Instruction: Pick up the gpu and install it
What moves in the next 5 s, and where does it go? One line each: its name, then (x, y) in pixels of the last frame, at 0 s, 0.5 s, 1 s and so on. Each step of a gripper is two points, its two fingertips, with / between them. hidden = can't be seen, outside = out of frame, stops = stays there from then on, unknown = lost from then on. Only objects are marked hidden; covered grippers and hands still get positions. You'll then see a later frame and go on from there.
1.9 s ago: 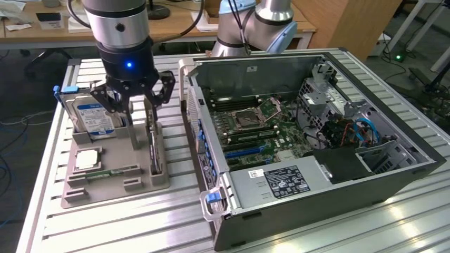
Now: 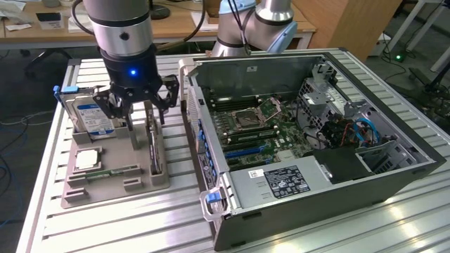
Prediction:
gripper: (160, 122)/(132, 128) (166, 123)/(138, 128) (167, 124)/(139, 129) (168, 127)/(140, 132) (168, 128)/(140, 133) (168, 129)/(141, 134) (165, 130)/(138, 136) (164, 133)/(138, 138) (164, 135)/(138, 141) (165, 138)/(139, 143) (165, 141)/(139, 146)

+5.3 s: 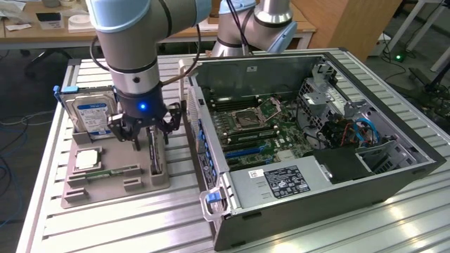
gripper: (165, 142)/(140, 147) (165, 145)/(139, 150) (165, 146)/(139, 151) (165, 146)/(139, 151) (165, 146)/(140, 151) (165, 148)/(140, 152) (165, 149)/(143, 152) (163, 149)/(145, 152) (162, 150)/(147, 152) (159, 151)/(150, 152) (159, 151)/(151, 152)

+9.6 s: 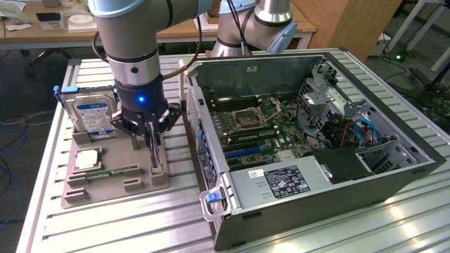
graphics card: (152, 134) (152, 133) (151, 132) (151, 130) (151, 129) (151, 128) (150, 127) (150, 125) (150, 123) stops
gripper: (157, 143)/(149, 144) (157, 142)/(149, 143) (157, 141)/(149, 142) (157, 140)/(149, 141) (157, 139)/(148, 140) (156, 137)/(148, 138) (156, 136)/(148, 137) (156, 133)/(148, 135) (156, 132)/(147, 133) stops

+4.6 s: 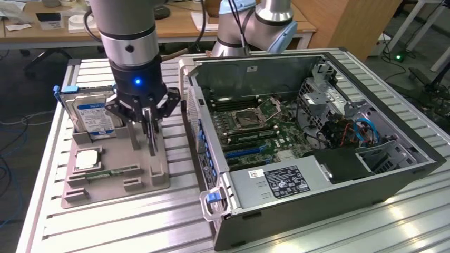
graphics card: (150, 121) (149, 119) (149, 118) (148, 116) (148, 114) (148, 113) (148, 111) (148, 109) stops
gripper: (155, 130)/(147, 131) (155, 129)/(147, 130) (155, 127)/(146, 128) (155, 125)/(146, 127) (154, 124)/(146, 125) (154, 122)/(145, 123) (154, 120)/(145, 121) (154, 118)/(145, 119) stops

